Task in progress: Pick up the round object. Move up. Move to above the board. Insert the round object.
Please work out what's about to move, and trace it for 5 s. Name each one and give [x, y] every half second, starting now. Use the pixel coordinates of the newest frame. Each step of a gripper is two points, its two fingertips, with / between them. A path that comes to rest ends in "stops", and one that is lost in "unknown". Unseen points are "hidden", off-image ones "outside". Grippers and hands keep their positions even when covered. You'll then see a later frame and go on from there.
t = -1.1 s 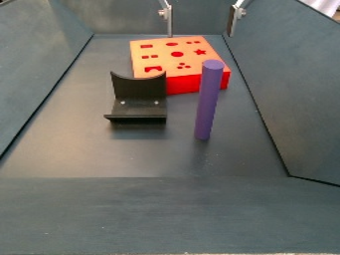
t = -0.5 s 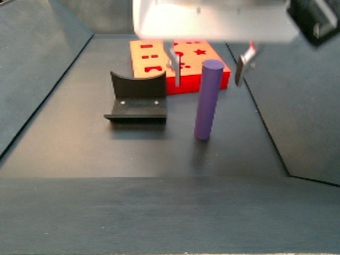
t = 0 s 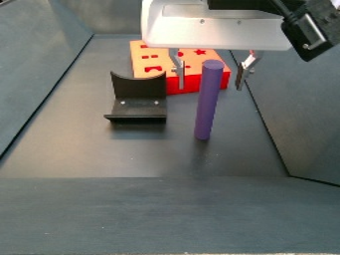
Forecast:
purple cylinder: [208, 100] [209, 100] [206, 97] [203, 93] [203, 78] [203, 50] [200, 19] [197, 1] [192, 0] [187, 0] [180, 4]
gripper: [185, 86]/[234, 88] [195, 85]/[225, 86] [197, 82]/[219, 82] [192, 81]/[214, 82] [192, 63]/[216, 64] [190, 32]/[216, 33] outside outside outside outside outside

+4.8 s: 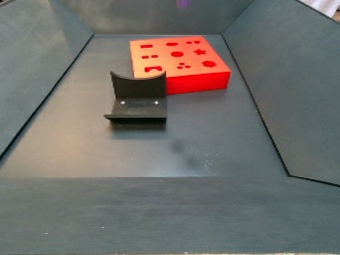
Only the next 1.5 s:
purple cylinder: [184, 0] [174, 9] [176, 24] [179, 27]
gripper: outside outside [169, 6]/[184, 7] [172, 10]/[187, 12]

